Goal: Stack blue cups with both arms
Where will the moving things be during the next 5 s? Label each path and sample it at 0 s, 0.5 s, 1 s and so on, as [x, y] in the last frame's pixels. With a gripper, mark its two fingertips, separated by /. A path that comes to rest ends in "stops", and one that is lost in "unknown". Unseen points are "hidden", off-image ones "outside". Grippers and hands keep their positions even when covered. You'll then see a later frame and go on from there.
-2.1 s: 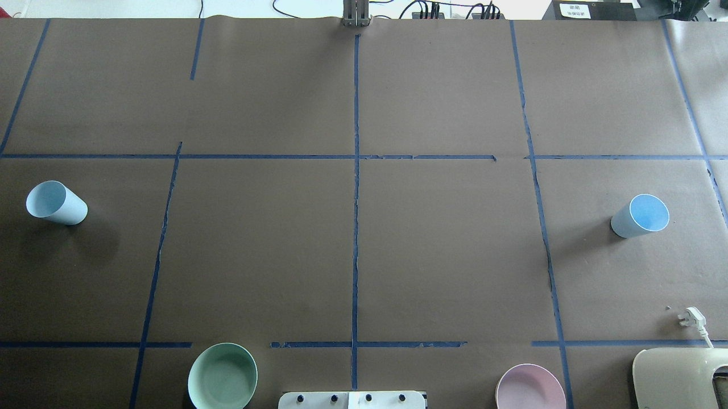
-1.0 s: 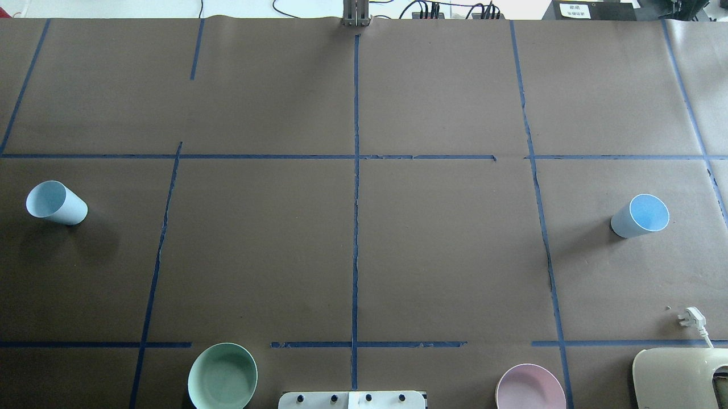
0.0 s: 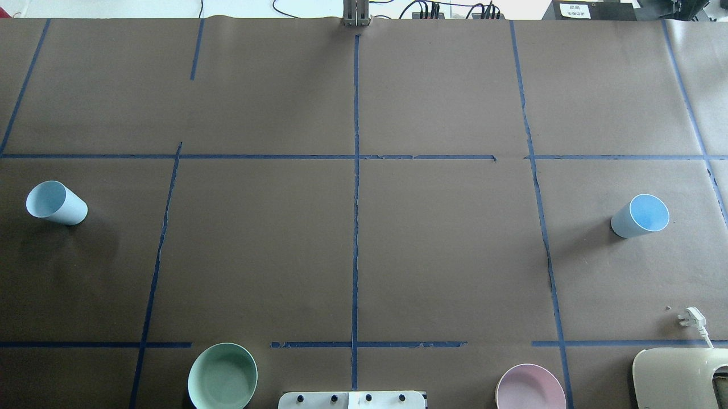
pale blue cup: [57, 202] [57, 202] [57, 202] [78, 193] [121, 174] [164, 156] [232, 163] [290, 186] [348, 209] stops
robot's left gripper: outside outside/[34, 185] [6, 197]/[47, 201] [28, 204]/[44, 205] [55, 207]/[56, 207] [125, 164]/[126, 164] [237, 168]/[238, 167] [313, 198]/[315, 198] [334, 212]/[335, 212] [323, 216]/[353, 211] [269, 197]/[315, 197]

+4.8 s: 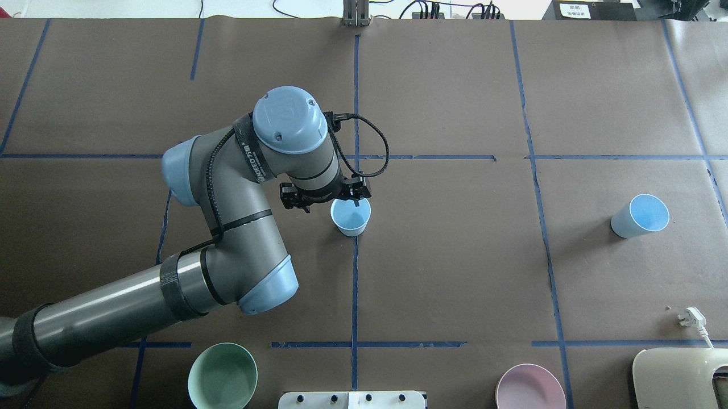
blue cup: [640, 216] [640, 216] [640, 216] [640, 216] [640, 216] [640, 216] [640, 216] [628, 207] [608, 192] [579, 175] [441, 157]
robot's left gripper: [309, 209]/[352, 203] [198, 175]/[246, 180] outside/[35, 150] outside outside outside outside stops
robot's right gripper: outside outside outside outside [690, 167]/outside [646, 198]/[685, 196] [635, 217]/[673, 214] [633, 219]/[657, 216] [642, 218]/[644, 217] [587, 180]/[589, 180] [452, 162]/[454, 163]

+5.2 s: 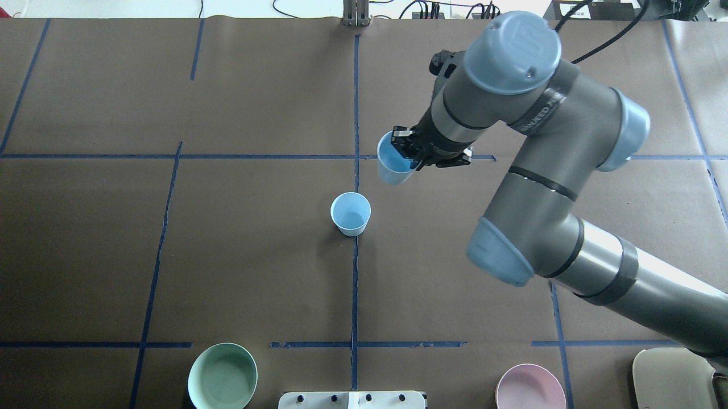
blue cup: [397, 158] [346, 191] [343, 200] [347, 205] [350, 210] stops
robot's right gripper: [410, 167]/[412, 168] [357, 198]/[359, 198] [360, 209]/[362, 209] [351, 207]/[374, 212] [404, 146]/[451, 152] [575, 124]/[617, 117] outside outside stops

